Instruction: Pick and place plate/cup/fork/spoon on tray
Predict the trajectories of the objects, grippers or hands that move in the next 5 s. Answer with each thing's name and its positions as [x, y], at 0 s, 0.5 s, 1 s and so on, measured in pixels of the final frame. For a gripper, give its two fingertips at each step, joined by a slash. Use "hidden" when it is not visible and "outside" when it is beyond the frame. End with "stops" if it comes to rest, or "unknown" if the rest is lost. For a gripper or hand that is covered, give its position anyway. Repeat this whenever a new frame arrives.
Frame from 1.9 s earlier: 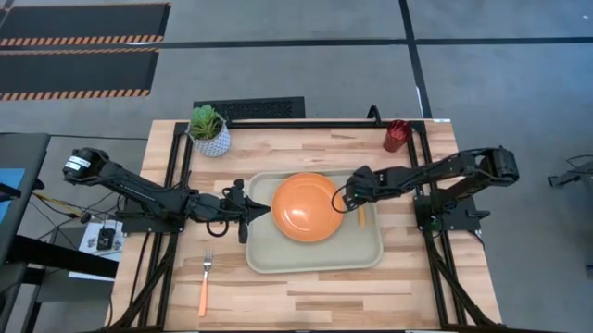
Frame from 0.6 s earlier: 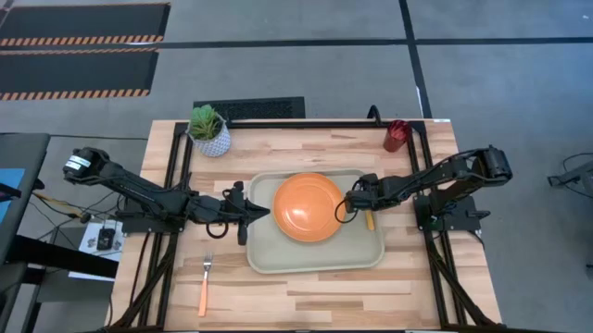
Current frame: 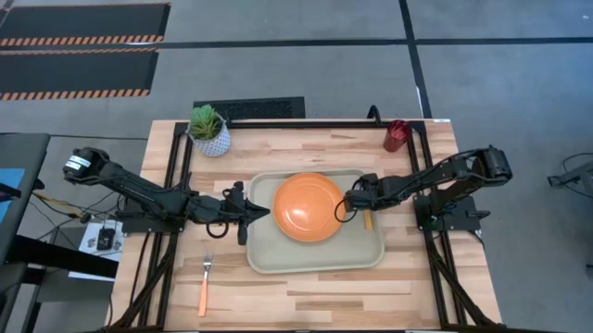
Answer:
red cup: [397, 136] [397, 136] [397, 136] hidden hidden [316, 151] [299, 150] [288, 150] stops
robot's left gripper: [270, 211]/[270, 211] [270, 211]/[270, 211] [270, 211]/[270, 211] [270, 211]/[270, 211] [269, 210]/[269, 210] [260, 204]/[260, 204] stops
robot's right gripper: [362, 200]/[368, 199] [364, 195]/[372, 193] [388, 157]/[393, 154] [392, 143]/[403, 135] [390, 143]/[390, 143] [346, 151]/[346, 150] [294, 161]/[294, 160] [291, 161]/[291, 160] [292, 163]/[292, 161] [289, 164]/[289, 158] [289, 157]/[289, 149]

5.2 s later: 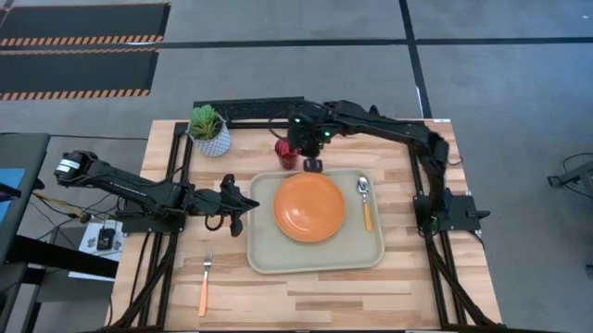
robot's left gripper: [259, 204]/[259, 204] [259, 201]/[259, 201] [257, 189]/[257, 189] [255, 183]/[255, 183] [258, 180]/[258, 180] [280, 169]/[281, 173] [290, 154]/[292, 165] [283, 153]/[285, 163] [284, 158]/[284, 160] [275, 164]/[275, 164] [259, 185]/[259, 185]
robot's right gripper: [300, 155]/[299, 152] [318, 172]/[318, 171] [327, 186]/[328, 186] stops

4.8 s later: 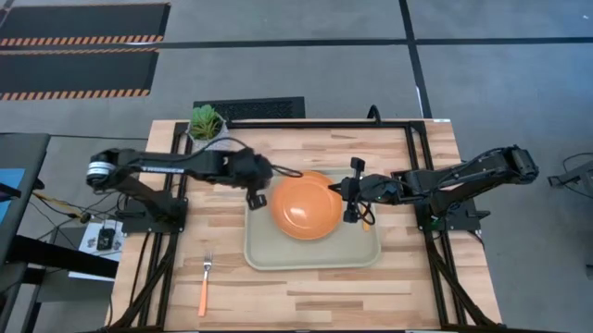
robot's left gripper: [265, 180]/[265, 181] [265, 187]/[265, 187] [268, 187]/[268, 187] [267, 183]/[268, 187] [260, 198]/[260, 204] [260, 274]/[260, 275] [267, 282]/[267, 282] [270, 281]/[270, 281] [271, 283]/[271, 283] [274, 271]/[274, 271] [271, 266]/[271, 266]
robot's right gripper: [329, 188]/[329, 187] [329, 184]/[329, 184] [329, 185]/[329, 184] [329, 185]/[329, 184] [337, 186]/[337, 186] [336, 198]/[336, 197] [336, 198]/[336, 198] [334, 210]/[334, 210] [335, 217]/[335, 216] stops

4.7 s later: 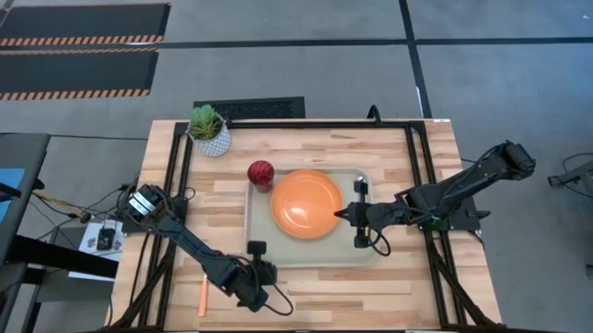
fork with orange handle: [205, 284] [205, 284] [205, 284] [205, 284] [206, 284] [212, 280] [220, 280] [255, 253] [287, 222] [295, 211] [302, 202]
robot's left gripper: [272, 268]/[272, 268] [266, 272]/[266, 272] [216, 277]/[217, 277] [203, 282]/[210, 288] [203, 286]/[208, 291] [214, 281]/[215, 282] [216, 285]/[217, 286] [258, 256]/[259, 257] [296, 211]/[297, 213] [303, 203]/[303, 204] [302, 200]/[303, 202]
robot's right gripper: [335, 215]/[335, 215] [335, 215]/[335, 215] [335, 215]/[335, 215] [335, 215]/[335, 215] [335, 215]/[335, 215] [336, 220]/[336, 219] [338, 226]/[338, 226] [333, 223]/[333, 222] [334, 214]/[336, 207] [321, 209]/[324, 199] [301, 202]/[306, 192]

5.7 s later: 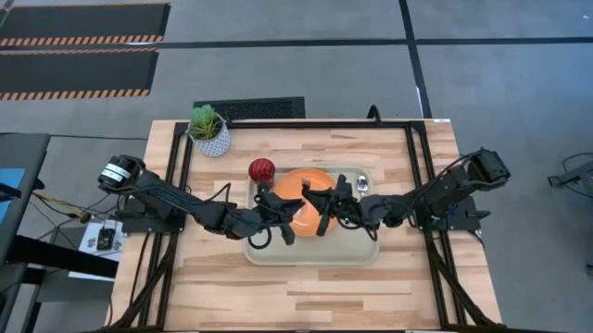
fork with orange handle: [303, 203] [336, 180] [357, 192] [353, 198] [353, 202] [354, 205] stops
robot's left gripper: [303, 202]/[303, 203] [295, 213]/[298, 221] [296, 222]/[297, 226] [297, 224]/[298, 226] [298, 227]/[298, 228] [298, 227]/[299, 228] [298, 227]/[299, 228] [298, 227]/[298, 228] [298, 232]/[298, 232] [289, 231]/[289, 231] [284, 229]/[284, 229]
robot's right gripper: [302, 190]/[303, 189] [333, 168]/[333, 168] [355, 184]/[355, 184] [351, 188]/[351, 188] [346, 194]/[347, 194] [348, 196]/[349, 196] [349, 196]/[351, 195] [353, 196]/[356, 194] [355, 204]/[358, 202] [352, 207]/[358, 200] [349, 205]/[353, 200]

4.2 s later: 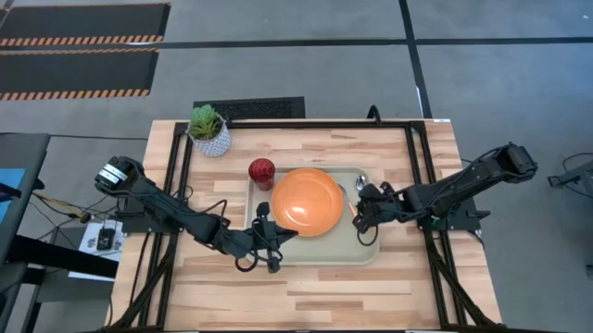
robot's left gripper: [297, 232]/[297, 232] [284, 229]/[284, 229] [284, 229]/[284, 229] [284, 229]/[284, 229] stops

